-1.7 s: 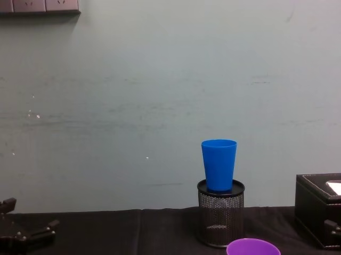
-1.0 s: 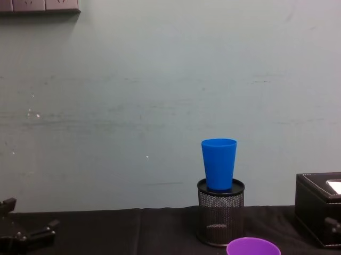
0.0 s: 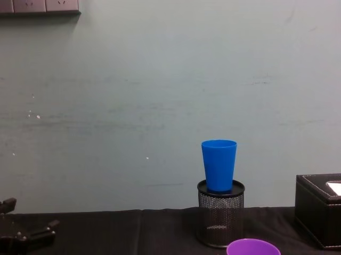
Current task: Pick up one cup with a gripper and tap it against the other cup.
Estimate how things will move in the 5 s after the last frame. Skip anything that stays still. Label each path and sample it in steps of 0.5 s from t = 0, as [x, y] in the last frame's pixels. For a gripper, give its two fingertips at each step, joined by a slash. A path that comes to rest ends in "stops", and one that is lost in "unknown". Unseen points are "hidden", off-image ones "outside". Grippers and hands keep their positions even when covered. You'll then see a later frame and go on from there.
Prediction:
purple plastic cup: [254, 250] [254, 250] [254, 250] [254, 250] [254, 243] [252, 209] [250, 189] stops
right gripper: outside outside outside [226, 254]/[264, 246] [225, 254]/[263, 236] [224, 207]/[261, 192] [223, 177]/[259, 165] stops

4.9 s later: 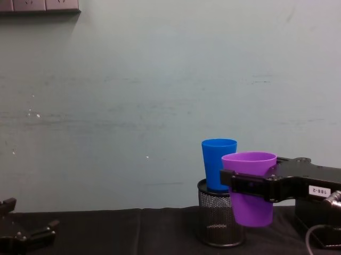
purple plastic cup: [250, 189] [251, 190] [251, 192] [250, 192] [243, 183] [235, 175] [230, 167] [226, 160] [225, 155] stops
right gripper: [223, 177]/[259, 165] [224, 179]/[260, 167] [224, 181]/[260, 168] [223, 181]/[259, 169] [217, 173]/[251, 162] [212, 165]/[244, 156] [207, 157]/[238, 149] [204, 151]/[234, 144] [204, 146]/[233, 139] stops

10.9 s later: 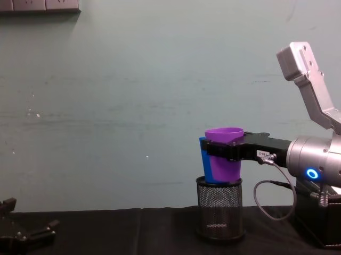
purple plastic cup: [225, 154] [225, 154] [225, 154] [225, 155] [225, 157] [226, 159] [231, 174] [243, 208] [253, 237] [250, 242] [248, 246]
right gripper: [204, 145]/[233, 138] [204, 145]/[233, 138] [204, 145]/[233, 138] [204, 145]/[234, 138] [204, 147]/[234, 140] [204, 149]/[235, 141] [208, 166]/[240, 157] [218, 208]/[253, 194] [225, 242]/[263, 224] [222, 247]/[261, 228] [219, 253]/[258, 231]

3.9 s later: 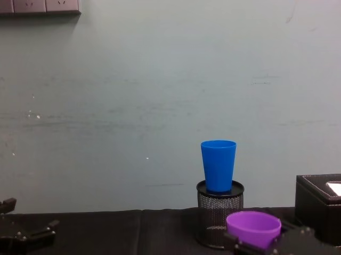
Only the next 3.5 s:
purple plastic cup: [253, 236] [251, 241] [249, 245] [247, 248] stops
right gripper: [226, 241]/[264, 223] [223, 246]/[261, 227] [220, 252]/[259, 230] [234, 238]/[274, 218] [272, 196]/[315, 182] [289, 198]/[329, 185] [301, 211]/[337, 197] [307, 219]/[340, 205]

